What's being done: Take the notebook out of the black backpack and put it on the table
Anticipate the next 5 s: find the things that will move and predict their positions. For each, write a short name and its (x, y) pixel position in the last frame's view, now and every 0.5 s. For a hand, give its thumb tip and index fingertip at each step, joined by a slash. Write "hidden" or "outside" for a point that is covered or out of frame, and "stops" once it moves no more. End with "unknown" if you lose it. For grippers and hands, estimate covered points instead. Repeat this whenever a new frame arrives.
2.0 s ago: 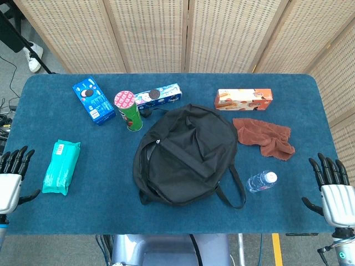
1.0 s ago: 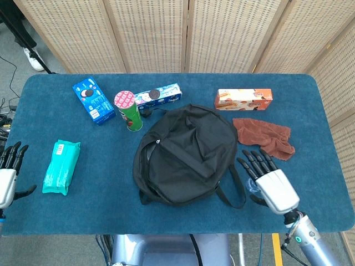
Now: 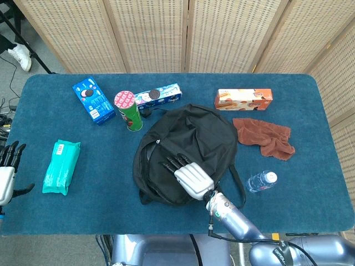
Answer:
left robot hand: (34, 184)/(26, 144) (32, 183)/(22, 144) (31, 183)/(21, 143) (33, 184)/(23, 144) (44, 185)/(38, 145) (92, 184)/(104, 152) (134, 185)/(148, 162) (159, 178)/(174, 168) (161, 184)/(178, 166) (160, 191)/(179, 172) (164, 187)/(184, 167)
right robot hand: (175, 192)/(163, 163) (163, 209)/(149, 171) (163, 186)/(152, 158) (173, 178)/(169, 163) (186, 166)/(180, 151) (194, 147)/(187, 133) (198, 146)/(192, 131) (195, 150)/(189, 135) (198, 144)/(192, 129) stops

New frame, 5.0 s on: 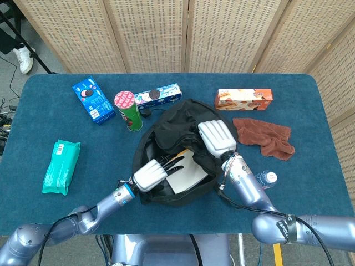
white notebook with yellow spine: (184, 170) (184, 167) (184, 163) (184, 161) (179, 158) (159, 158) (110, 165) (71, 168) (83, 169) (95, 173) (95, 173)
left robot hand: (164, 187)/(184, 167) (175, 178)/(192, 164) (178, 174)/(193, 163) (177, 170)/(187, 163) (171, 165)/(179, 159) (149, 158)/(154, 154) (101, 154)/(106, 149) (62, 149)/(69, 138) (76, 141)/(82, 124) (68, 134)/(63, 101) (54, 142)/(47, 109)
right robot hand: (200, 143)/(193, 128) (202, 143)/(195, 127) (204, 142)/(196, 126) (204, 141)/(196, 125) (214, 135)/(207, 120) (225, 133)/(219, 118) (226, 140)/(220, 125) (224, 147)/(218, 132) (221, 152)/(216, 139) (216, 167)/(206, 152) (230, 183)/(211, 158)

